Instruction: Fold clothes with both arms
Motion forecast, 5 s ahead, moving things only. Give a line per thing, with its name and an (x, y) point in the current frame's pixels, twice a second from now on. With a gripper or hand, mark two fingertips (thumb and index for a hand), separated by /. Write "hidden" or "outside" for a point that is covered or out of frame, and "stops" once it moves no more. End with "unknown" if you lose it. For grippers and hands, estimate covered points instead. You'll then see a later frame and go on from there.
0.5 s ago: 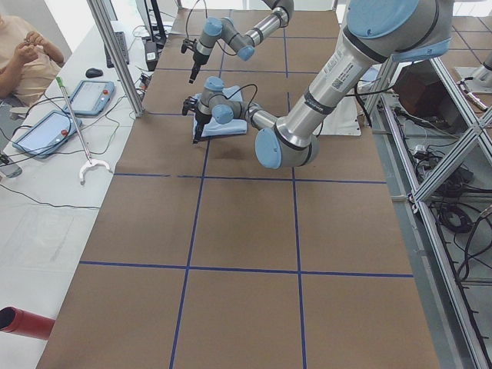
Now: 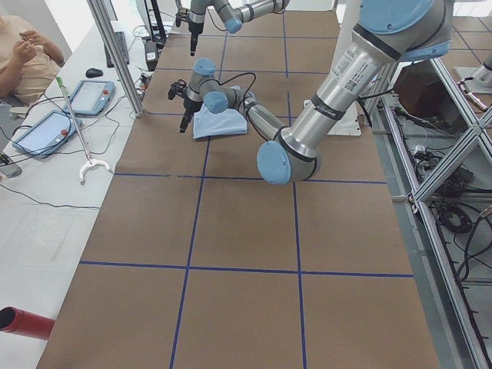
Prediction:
white reacher stick with green handle: (80, 134) (80, 134) (80, 134) (80, 134) (80, 134) (80, 134) (80, 134) (79, 133) (74, 124) (69, 115) (54, 89)
human hand on the left: (27, 42)/(32, 45) (26, 43)/(30, 46) (25, 44)/(29, 47) (24, 45)/(29, 48) (27, 45)/(31, 48) (30, 45)/(33, 48) (39, 56)/(43, 60) (53, 75)/(57, 79) stops
human hand on the right: (22, 36)/(21, 34) (22, 30)/(21, 25) (22, 24)/(21, 15) (22, 19)/(21, 8) (22, 18)/(22, 6) (22, 16)/(23, 4) (24, 22)/(26, 14) (27, 34)/(30, 32) outside outside outside
robot's left gripper: (183, 132)/(189, 120) (179, 139)/(191, 127) (172, 181)/(189, 165) (194, 229)/(207, 207) (215, 244)/(224, 220) (223, 255)/(230, 229) (225, 259)/(232, 234) (227, 262)/(234, 236) (227, 260)/(234, 234) stops
robot's right gripper: (192, 59)/(194, 49) (208, 23)/(206, 15) (232, 12)/(231, 5) (256, 12)/(256, 5) (259, 12)/(259, 5) stops

